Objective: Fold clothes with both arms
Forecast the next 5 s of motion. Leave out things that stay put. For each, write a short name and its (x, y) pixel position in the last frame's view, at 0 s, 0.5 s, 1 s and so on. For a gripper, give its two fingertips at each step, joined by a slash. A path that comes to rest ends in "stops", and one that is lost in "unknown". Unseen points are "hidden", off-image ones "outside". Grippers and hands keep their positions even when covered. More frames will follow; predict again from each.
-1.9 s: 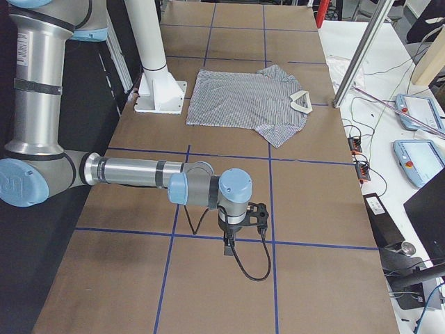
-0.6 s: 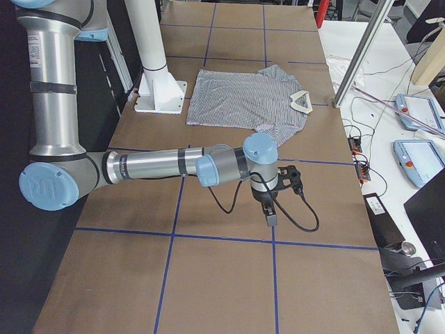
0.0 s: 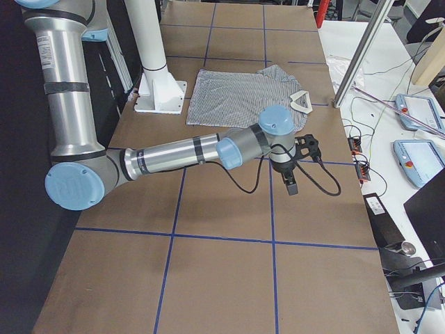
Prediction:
robot's right gripper: (284, 170)/(292, 192) (297, 125)/(300, 142) (295, 119)/(294, 132) (287, 130)/(286, 140) (283, 135)/(282, 144) (281, 139)/(280, 147) (280, 140)/(280, 148) (280, 141)/(279, 149) (279, 142)/(278, 149) (280, 143)/(280, 144) (280, 132)/(280, 132)

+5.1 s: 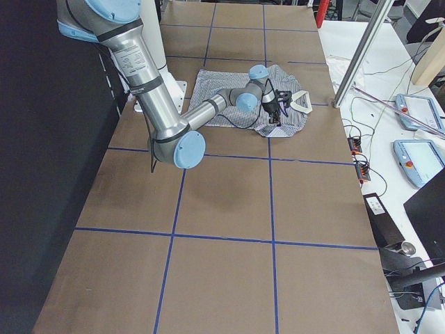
robot's left gripper: outside outside outside outside outside (285, 12)/(279, 17) (281, 39)/(279, 44) (282, 54)/(282, 59) (280, 61)/(280, 65) (277, 65)/(277, 68) (277, 65)/(277, 68)
robot's right gripper: (279, 126)/(279, 126) (281, 108)/(281, 108) (283, 105)/(283, 105) (283, 97)/(281, 103) (296, 91)/(296, 103) (305, 104)/(309, 119) (294, 123)/(299, 139) (291, 124)/(296, 140) stops

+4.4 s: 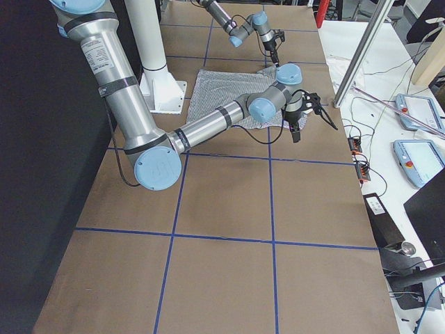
robot's left gripper: (278, 64)/(278, 68) (277, 65)/(277, 68) (278, 66)/(278, 66) (279, 65)/(279, 65) (273, 78)/(273, 78) (276, 85)/(276, 85) (276, 83)/(276, 86) (265, 67)/(263, 74) (247, 54)/(244, 61) (222, 60)/(220, 66) (209, 67)/(209, 71)
robot's right gripper: (291, 125)/(296, 141) (291, 126)/(296, 142) (291, 126)/(296, 142) (291, 126)/(296, 142) (291, 126)/(295, 142) (291, 126)/(295, 143) (289, 122)/(293, 139) (267, 106)/(269, 121) (228, 93)/(226, 107) (205, 94)/(201, 107) (203, 94)/(199, 107)

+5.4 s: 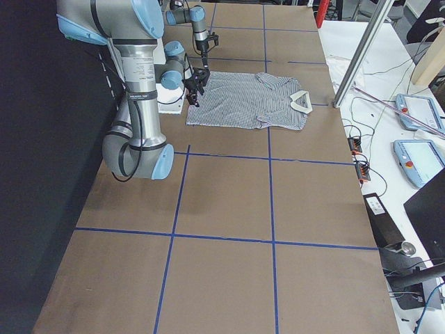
robot's right gripper: (203, 94)/(198, 107) (203, 94)/(198, 107) (203, 94)/(199, 107) (203, 94)/(199, 107) (203, 94)/(199, 107) (203, 94)/(199, 107) (203, 94)/(199, 107) (203, 94)/(199, 107) (203, 94)/(198, 107) (203, 95)/(198, 108) (196, 106)/(192, 115)

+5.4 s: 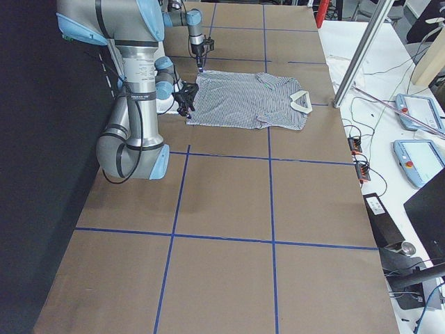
striped polo shirt: (247, 101) (247, 101) (247, 101) (247, 101) (246, 100) (241, 96) (236, 92) (242, 94) (250, 96) (255, 97) (256, 98)
robot's left gripper: (202, 74)/(202, 74) (202, 74)/(202, 74) (202, 74)/(202, 74) (202, 74)/(202, 74) (202, 74)/(202, 74) (199, 69)/(199, 69) (192, 46)/(192, 46) (203, 41)/(203, 42) (232, 39)/(232, 39) (253, 44)/(253, 44) (269, 56)/(269, 56)
robot's right gripper: (194, 111)/(190, 119) (195, 115)/(192, 122) (195, 118)/(191, 125) (194, 118)/(191, 124) (193, 120)/(193, 120) (196, 111)/(196, 111) (189, 91)/(189, 91) (195, 85)/(195, 85) (221, 85)/(220, 85) (250, 94)/(250, 94) (272, 107)/(272, 107)

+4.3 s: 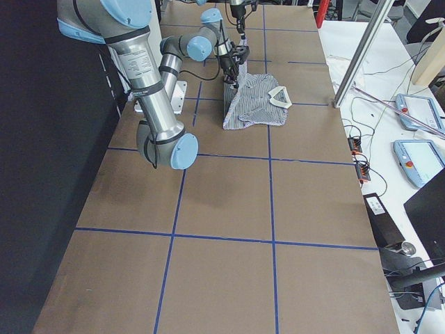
striped polo shirt: (254, 97) (256, 97) (257, 98) (258, 99) (258, 99) (258, 99) (258, 99) (258, 99) (258, 99) (257, 98) (261, 90)
robot's left gripper: (244, 41)/(244, 41) (263, 51)/(263, 51) (274, 63)/(274, 64) (273, 70)/(273, 70) (271, 69)/(270, 74) (263, 60)/(260, 67) (241, 64)/(239, 70) (233, 73)/(233, 76) (231, 75)/(231, 77) (235, 74)/(235, 74) (257, 61)/(257, 61)
robot's right gripper: (237, 88)/(237, 89) (264, 102)/(264, 102) (277, 115)/(277, 116) (277, 124)/(277, 124) (276, 122)/(275, 125) (276, 113)/(275, 124) stops

